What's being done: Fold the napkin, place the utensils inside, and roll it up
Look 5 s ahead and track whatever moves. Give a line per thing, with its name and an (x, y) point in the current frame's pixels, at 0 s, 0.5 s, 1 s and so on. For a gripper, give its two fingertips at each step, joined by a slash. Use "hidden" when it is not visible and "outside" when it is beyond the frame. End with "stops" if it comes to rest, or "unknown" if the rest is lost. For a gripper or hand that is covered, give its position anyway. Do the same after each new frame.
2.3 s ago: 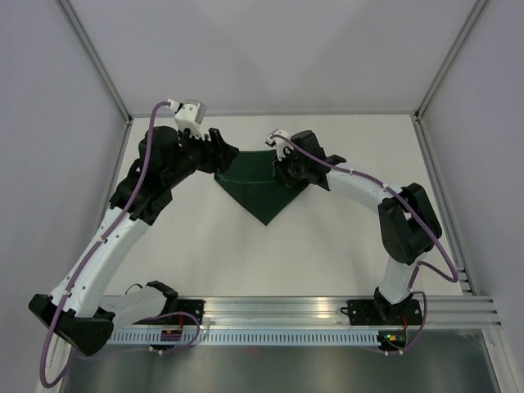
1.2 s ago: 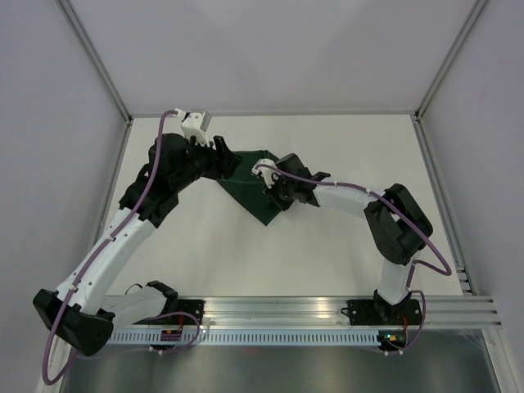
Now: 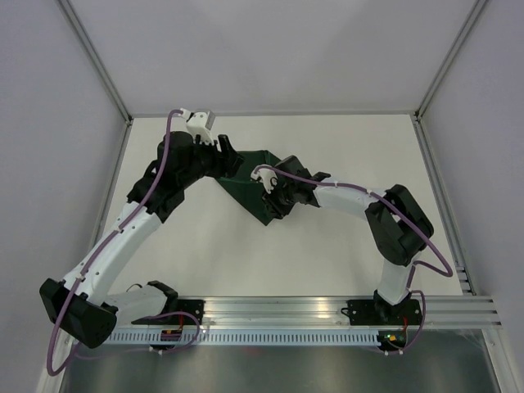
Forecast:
robot's left gripper: (226, 155)/(244, 157) (229, 153)/(246, 154) (222, 190)/(232, 187) (220, 201)/(222, 200) (221, 190)/(222, 190) (220, 186)/(221, 186) (221, 180)/(222, 180) (222, 171)/(223, 170) (223, 162)/(227, 161) (203, 149)/(210, 146) (203, 172)/(213, 169)
robot's right gripper: (268, 215)/(272, 210) (280, 198)/(284, 193) (302, 155)/(306, 153) (305, 166)/(308, 164) (307, 170)/(310, 169) (308, 176)/(310, 175) (308, 184)/(310, 183) (300, 204)/(302, 202) (299, 219)/(301, 217) (311, 199)/(313, 195) (298, 210)/(301, 200)

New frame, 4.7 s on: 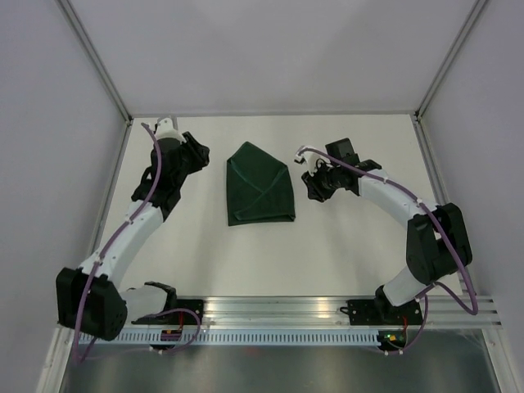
robot's left gripper: (199, 152)/(207, 148) (203, 173)/(213, 170) (203, 178)/(214, 177) (204, 178)/(215, 177) (205, 181)/(216, 179) (206, 180)/(217, 179) (209, 183)/(220, 183) (211, 186)/(222, 185) (212, 187)/(221, 187) (207, 192)/(214, 192) (217, 194)/(226, 196)
robot's right gripper: (309, 196)/(312, 191) (293, 217)/(296, 201) (276, 237)/(273, 216) (266, 231)/(264, 211) (263, 223)/(262, 211) (263, 219)/(263, 209) (263, 219)/(262, 209) (261, 217)/(260, 213) stops

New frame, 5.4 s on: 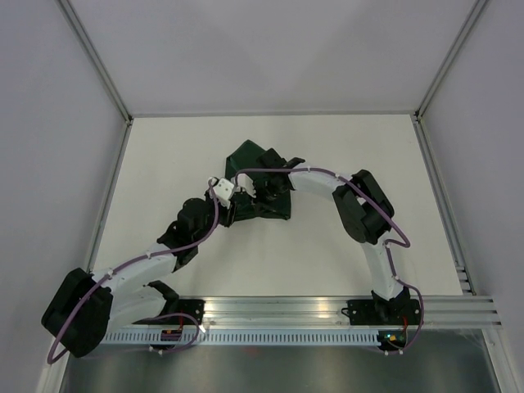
dark green napkin: (257, 185) (257, 185) (263, 188) (274, 192) (282, 196) (286, 198) (290, 199) (287, 197) (282, 197) (284, 198) (287, 198)
robot's left gripper: (232, 196)/(241, 202) (245, 198)/(254, 208) (252, 206)/(259, 216) (264, 209)/(269, 221) (272, 218)/(277, 233) (275, 217)/(279, 233) (281, 226)/(282, 229) (283, 228)/(283, 229) (286, 227)/(286, 228) (288, 228)/(289, 228) (291, 227)/(291, 227)
robot's right gripper: (257, 215)/(257, 215) (257, 215)/(257, 215) (263, 218)/(263, 218) (275, 222)/(275, 222) (281, 227)/(281, 227) (283, 231)/(283, 231) (285, 230)/(285, 230) (289, 228)/(289, 223) (291, 219)/(293, 210) (303, 194)/(309, 186) (321, 198)/(326, 187)

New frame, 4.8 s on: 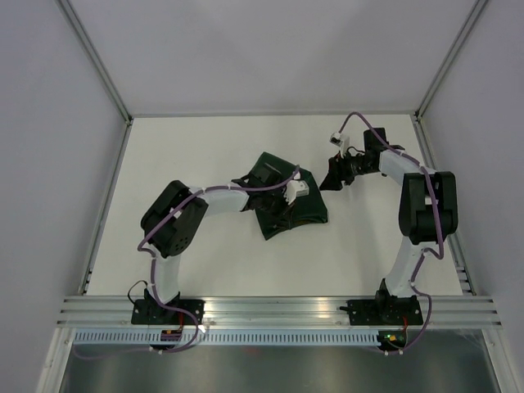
dark green napkin: (287, 198) (287, 199) (286, 200) (286, 201) (286, 201) (286, 200) (290, 197) (294, 195) (299, 194) stops
robot's left gripper: (291, 227)/(291, 227) (289, 228)/(289, 228) (289, 231)/(289, 231) (289, 231)/(289, 231) (289, 231)/(290, 231) (289, 230)/(290, 231) (284, 223)/(291, 226) (264, 209)/(273, 211) (260, 191)/(268, 195) (283, 201)/(291, 213) (303, 213)/(306, 227)
robot's right gripper: (320, 188)/(327, 181) (316, 222)/(320, 205) (305, 231)/(304, 210) (301, 235)/(298, 214) (298, 229)/(297, 222) (297, 228)/(297, 225) (296, 227)/(296, 227) (300, 226)/(300, 226) (307, 223)/(307, 223) stops

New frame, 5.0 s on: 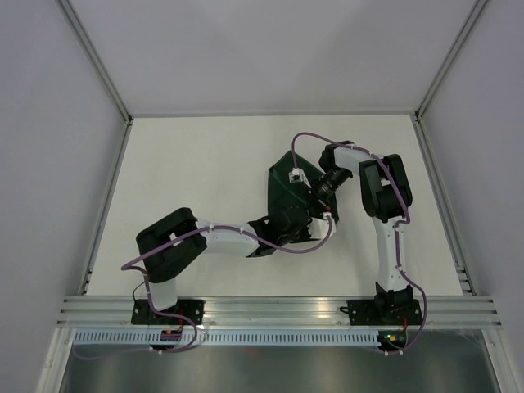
dark green napkin: (301, 193) (301, 193) (301, 192) (300, 192) (300, 191) (299, 191) (298, 197) (296, 204) (295, 210) stops
robot's left gripper: (303, 213)/(306, 227) (303, 214)/(305, 228) (303, 213)/(305, 225) (304, 219)/(304, 223) (304, 222)/(304, 223) (304, 222)/(304, 222) (302, 226)/(302, 226) (303, 234)/(303, 234) (302, 240)/(302, 240) stops
robot's right gripper: (308, 223)/(308, 223) (307, 223)/(307, 223) (307, 222)/(307, 222) (307, 221)/(307, 221) (307, 221)/(307, 219) (312, 210)/(312, 206) (332, 196)/(333, 190) (316, 229)/(317, 214) (309, 241)/(309, 225) (307, 245)/(305, 230) (304, 240)/(304, 235)

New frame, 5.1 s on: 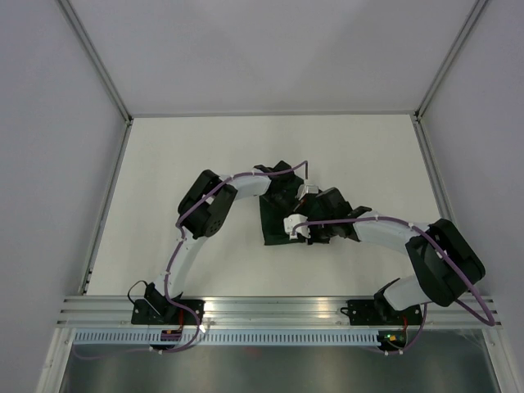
dark green napkin: (295, 210) (294, 207) (298, 208) (302, 212) (304, 213) (306, 213) (306, 214) (306, 213) (305, 213) (305, 214) (305, 219)
robot's left gripper: (301, 240)/(302, 240) (296, 228)/(298, 229) (275, 199)/(279, 201) (281, 195)/(286, 200) (296, 217)/(301, 225) (308, 236)/(310, 246) (311, 235)/(313, 245) (313, 241)/(313, 242) (314, 239)/(314, 239) (314, 240)/(314, 240) (314, 250)/(314, 250)
robot's right gripper: (304, 240)/(304, 235) (303, 234)/(303, 232) (309, 234)/(309, 233) (312, 240)/(312, 239) (314, 242)/(314, 242) (314, 243)/(314, 242) (314, 243)/(314, 243) (315, 242)/(315, 242) (317, 224)/(317, 218) (332, 208)/(336, 198) (322, 251)/(322, 233)

